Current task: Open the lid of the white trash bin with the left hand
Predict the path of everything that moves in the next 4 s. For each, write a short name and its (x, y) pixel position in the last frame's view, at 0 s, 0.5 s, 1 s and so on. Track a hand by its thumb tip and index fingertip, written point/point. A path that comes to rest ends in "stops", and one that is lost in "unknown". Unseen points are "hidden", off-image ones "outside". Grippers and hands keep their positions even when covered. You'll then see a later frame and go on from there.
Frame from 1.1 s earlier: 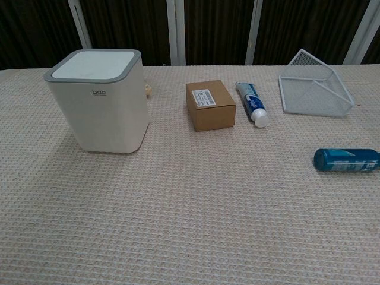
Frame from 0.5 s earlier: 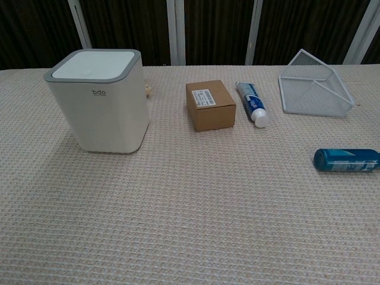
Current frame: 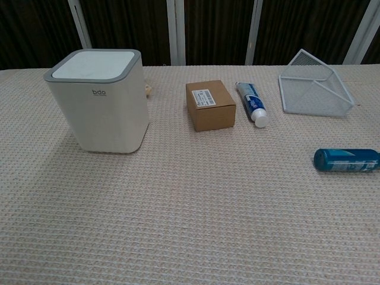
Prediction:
white trash bin lid: (94, 65) (94, 65) (94, 65) (94, 65) (95, 65) (94, 62) (97, 48) (101, 34) (101, 34)
left robot hand: outside outside outside (60, 72)/(95, 47) (70, 92)/(102, 68) (66, 85)/(94, 62) (60, 75)/(86, 53) outside outside

